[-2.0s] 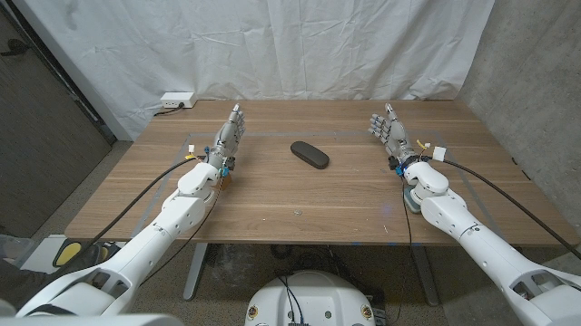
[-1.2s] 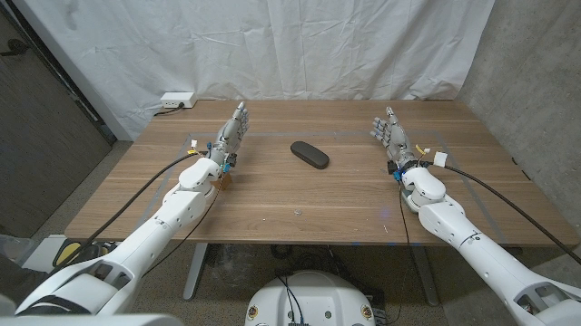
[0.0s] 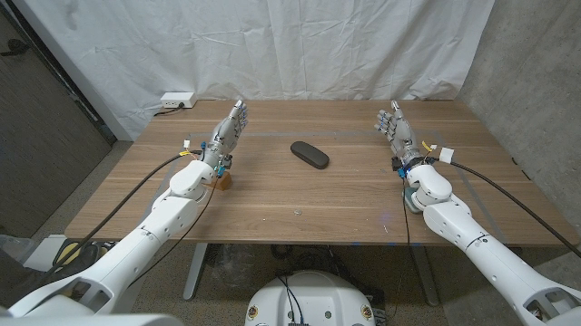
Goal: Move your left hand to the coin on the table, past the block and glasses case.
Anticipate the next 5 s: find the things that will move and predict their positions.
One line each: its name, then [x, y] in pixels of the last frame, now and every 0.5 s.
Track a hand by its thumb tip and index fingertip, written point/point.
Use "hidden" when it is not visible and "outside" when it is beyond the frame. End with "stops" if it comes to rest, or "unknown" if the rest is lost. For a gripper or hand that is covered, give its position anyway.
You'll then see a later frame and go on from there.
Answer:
left robot hand: [240, 101]/[244, 105] [239, 102]/[244, 104] [238, 105]/[243, 105] [238, 107]/[244, 106] [239, 110]/[245, 108] [240, 113]/[247, 109] [237, 116]/[244, 112] [234, 123]/[240, 117] [230, 131]/[237, 123] [235, 138]/[243, 126] [247, 142]/[255, 128]
right robot hand: [394, 102]/[380, 111] [394, 101]/[380, 111] [393, 101]/[380, 111] [396, 102]/[381, 111] [399, 102]/[384, 111] [402, 102]/[387, 111] [404, 102]/[390, 111] stops

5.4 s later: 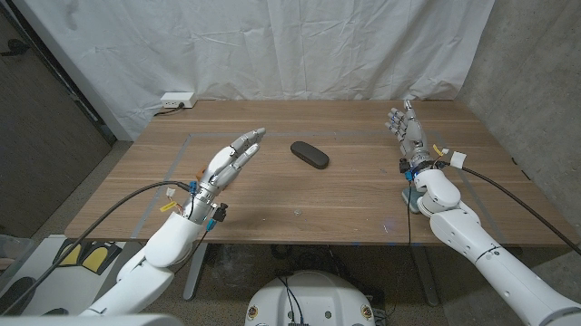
left robot hand: [257, 146]/[264, 129] [271, 154]/[273, 135] [282, 160]/[280, 139] [290, 163]/[284, 140] [297, 166]/[287, 142] [303, 169]/[291, 143] [309, 171]/[295, 144] [314, 174]/[297, 146] [315, 176]/[299, 149] [315, 177]/[299, 151] [317, 181]/[302, 156]

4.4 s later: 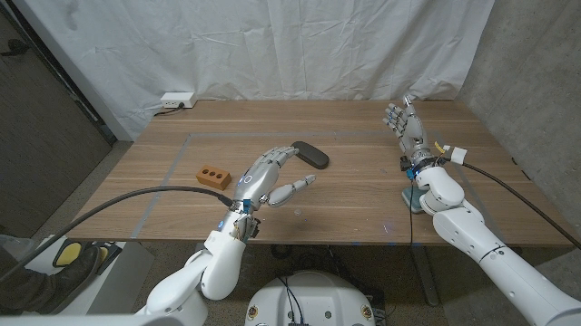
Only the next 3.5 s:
left robot hand: [315, 177]/[299, 150] [317, 180]/[301, 155] [318, 184]/[303, 159] [318, 188]/[303, 164] [318, 192]/[304, 169] [319, 197]/[305, 174] [319, 200]/[305, 179] [318, 204]/[304, 183]

